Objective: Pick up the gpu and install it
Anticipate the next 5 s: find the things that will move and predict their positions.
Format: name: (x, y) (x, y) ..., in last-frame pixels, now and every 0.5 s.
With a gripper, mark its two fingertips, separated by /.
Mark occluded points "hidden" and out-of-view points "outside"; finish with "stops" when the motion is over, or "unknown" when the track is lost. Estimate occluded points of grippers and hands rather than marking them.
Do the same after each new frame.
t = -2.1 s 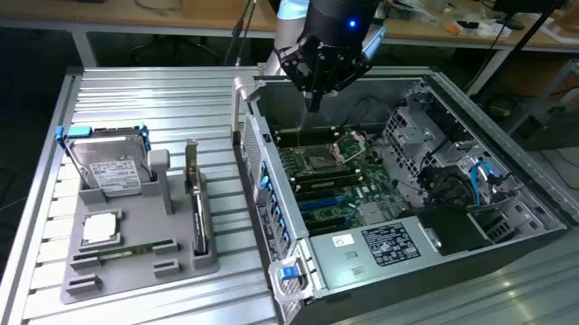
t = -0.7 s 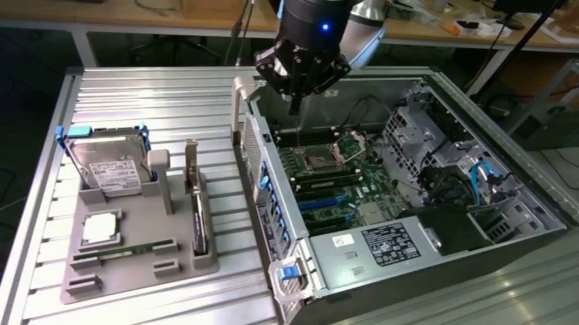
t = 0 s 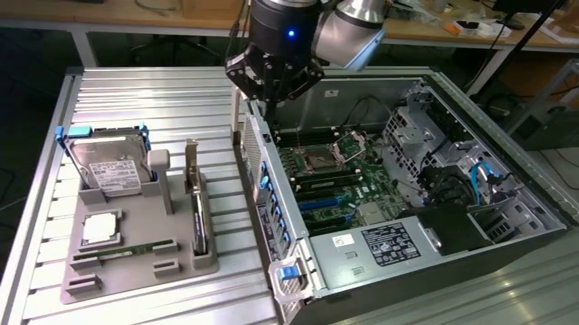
gripper: (270, 115)/(269, 115) (251, 118)/(250, 118) (235, 121)/(235, 121) (220, 126)/(219, 126) (213, 133)/(213, 133) (209, 143)/(209, 143) (197, 148)/(197, 148) (196, 148)/(196, 148) (196, 148)/(196, 148) (196, 148)/(196, 148) (197, 152)/(197, 152)

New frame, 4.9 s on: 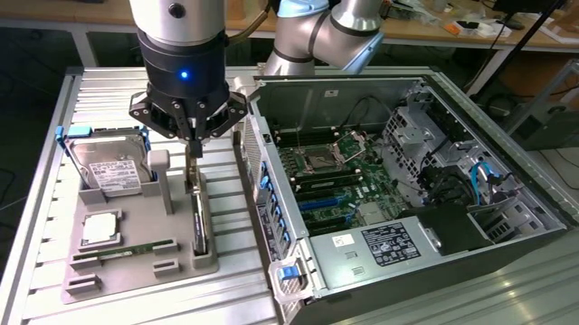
gripper: (197, 152)/(196, 152) (198, 157)/(197, 157) (198, 162)/(198, 162) (198, 168)/(198, 168) (199, 175)/(186, 175) (202, 184)/(178, 184) (201, 188)/(178, 190) (202, 199)/(179, 202) (209, 210)/(186, 213) (216, 212)/(194, 215) (212, 214)/(190, 216)

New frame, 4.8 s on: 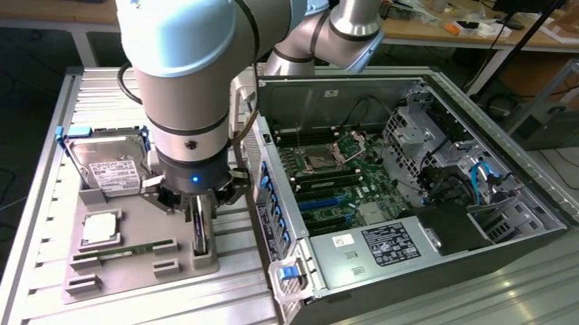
graphics card: (196, 201) (196, 201) (196, 201) (196, 201) (196, 201) (196, 201) (196, 200) (195, 198) (194, 190) (194, 182) (193, 172)
gripper: (213, 213)/(191, 215) (212, 214)/(190, 217) (209, 215)/(188, 217) (206, 214)/(185, 216) (208, 213)/(187, 215) (209, 213)/(188, 215) (205, 214)/(193, 215) (204, 209)/(192, 210) (204, 201)/(192, 203) (203, 193)/(190, 194) (202, 181)/(189, 182)

